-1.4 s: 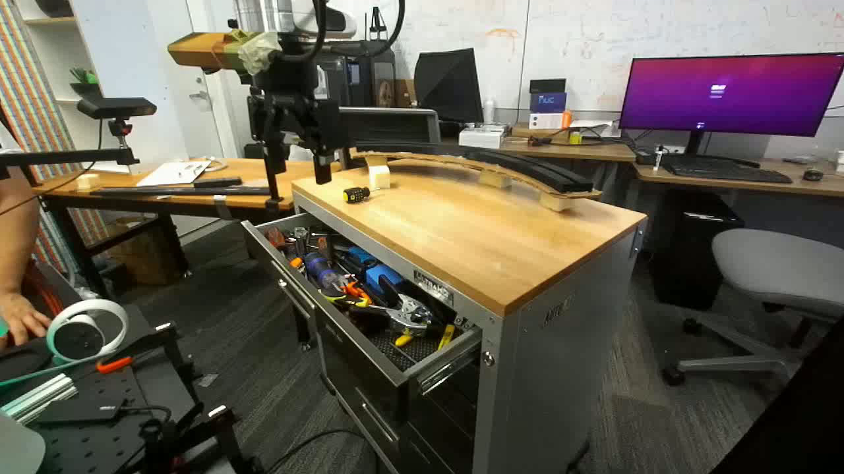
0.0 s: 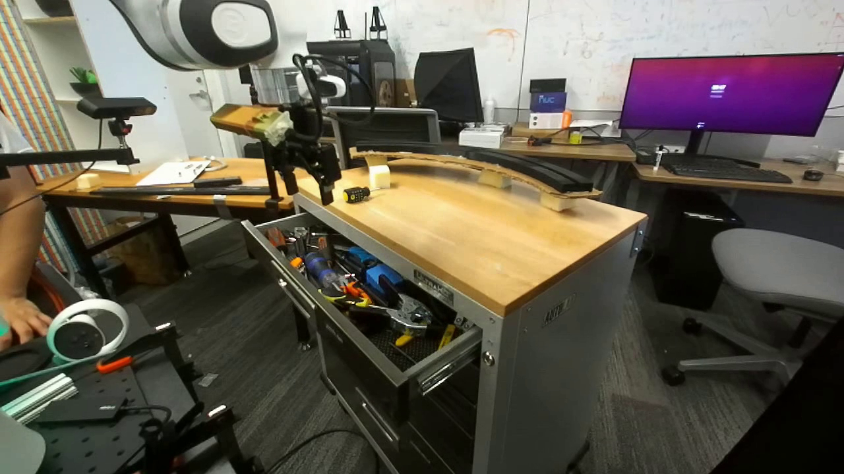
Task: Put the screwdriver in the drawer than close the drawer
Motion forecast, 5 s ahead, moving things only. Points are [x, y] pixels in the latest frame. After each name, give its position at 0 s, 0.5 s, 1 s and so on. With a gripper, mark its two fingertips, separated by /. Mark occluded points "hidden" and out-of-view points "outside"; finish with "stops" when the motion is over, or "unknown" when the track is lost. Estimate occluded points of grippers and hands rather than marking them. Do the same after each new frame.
stubby black and yellow screwdriver: [356, 195] [356, 195] [356, 195] [357, 196] [352, 197] [325, 210] [299, 243] [295, 248] hidden hidden hidden
wide black tool drawer: [359, 298] [359, 298] [359, 298] [359, 298] [359, 298] [359, 298] [359, 298] [359, 298] [369, 294] [386, 288] [394, 285]
gripper: [328, 204]/[295, 195] [354, 187]/[329, 182] [374, 193]/[354, 188] [371, 200]/[357, 195] [367, 200]/[359, 197] [328, 208]/[317, 205] [303, 231]/[281, 227] [277, 269]/[246, 260] [295, 285]/[285, 280] [333, 271]/[333, 271] [352, 260]/[347, 258]

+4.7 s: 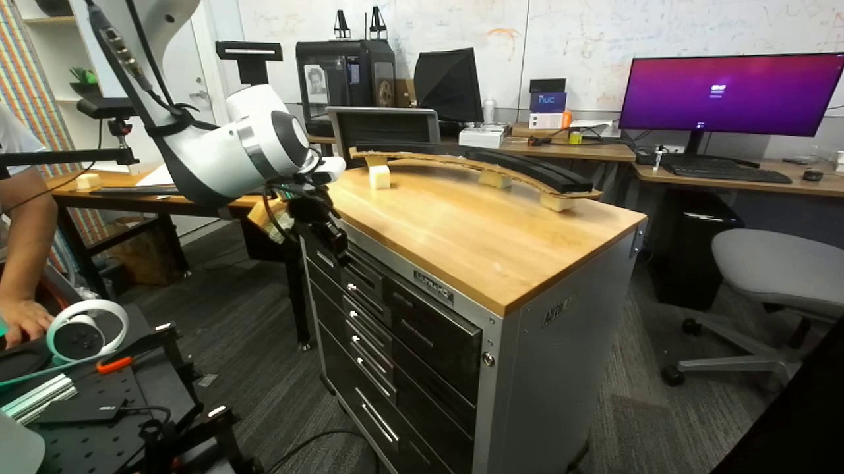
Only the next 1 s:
gripper: [344, 265]/[344, 264] [349, 262]/[340, 257] [344, 219]/[320, 219]

